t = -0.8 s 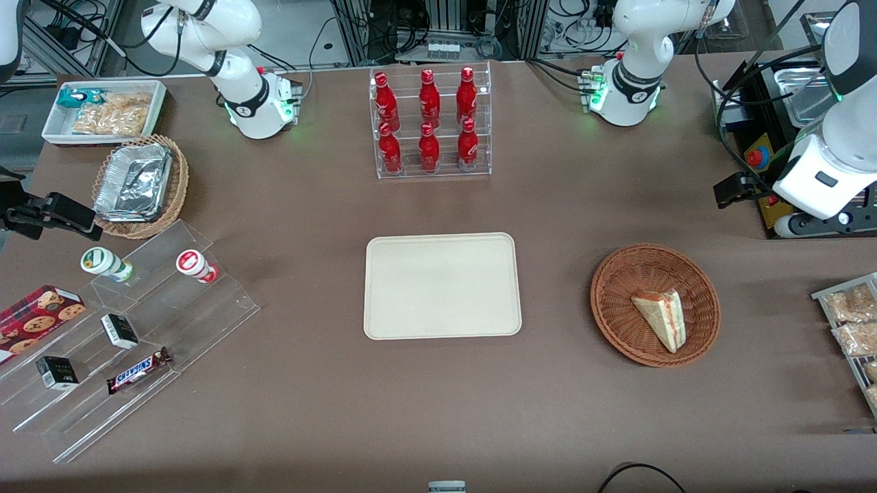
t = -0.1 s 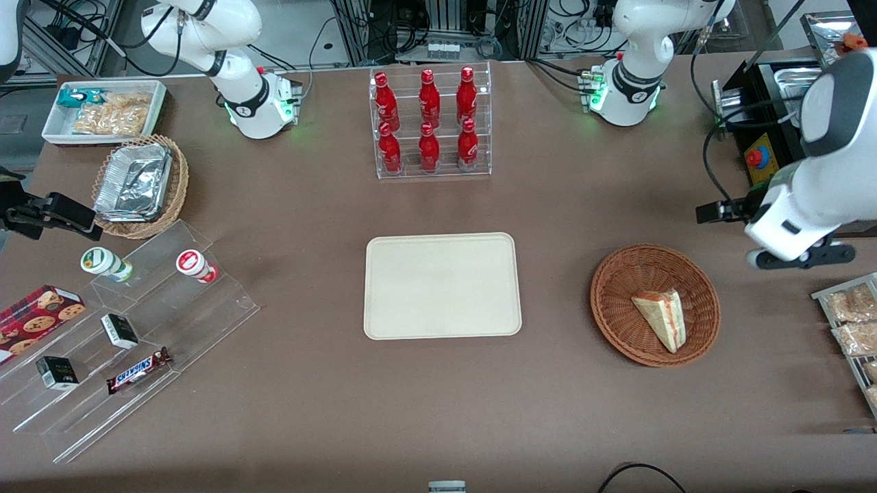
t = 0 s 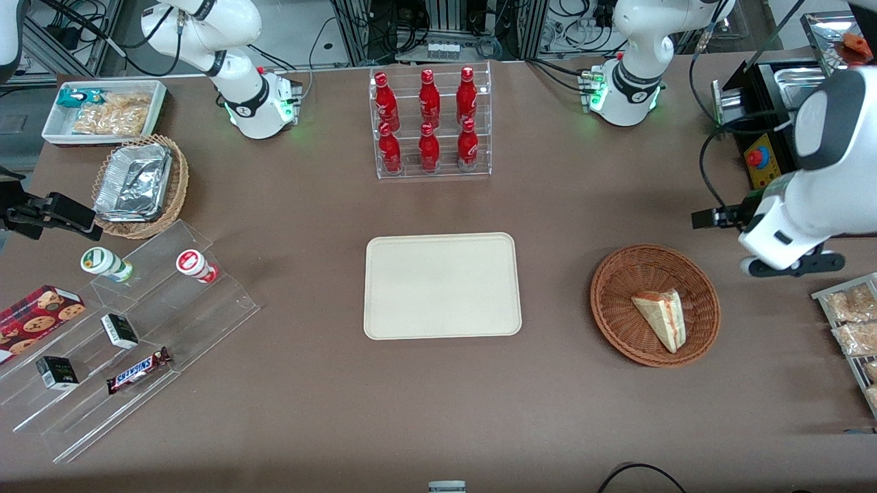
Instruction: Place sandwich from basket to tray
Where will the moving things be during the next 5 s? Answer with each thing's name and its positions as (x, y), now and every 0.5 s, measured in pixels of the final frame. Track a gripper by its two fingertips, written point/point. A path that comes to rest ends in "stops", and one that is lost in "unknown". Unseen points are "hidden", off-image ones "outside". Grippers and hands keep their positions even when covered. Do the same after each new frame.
gripper: (698, 223)/(748, 218) (677, 252)/(723, 248) (677, 254)/(722, 247) (657, 284)/(693, 268) (648, 290)/(680, 274) (659, 308)/(686, 283) (656, 310)/(682, 284) (629, 306)/(655, 281) (636, 315)/(661, 288) (643, 323)/(666, 295) (650, 324)/(663, 308)

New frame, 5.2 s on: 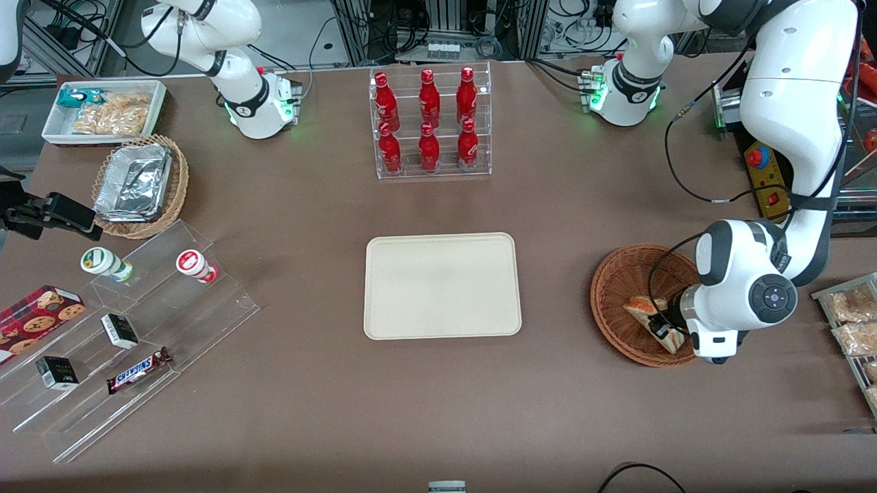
triangular sandwich: (656, 322) (602, 293) (501, 292) (472, 288) (445, 284) (432, 282) stops
gripper: (651, 319)/(658, 311) (603, 291)/(609, 287) (498, 275)/(504, 273) (433, 267)/(439, 266) (425, 268)/(439, 265) (432, 290)/(468, 277) (467, 302)/(505, 285) (603, 283)/(648, 267) (716, 212)/(769, 201) (736, 178)/(791, 168) (730, 172)/(785, 161)

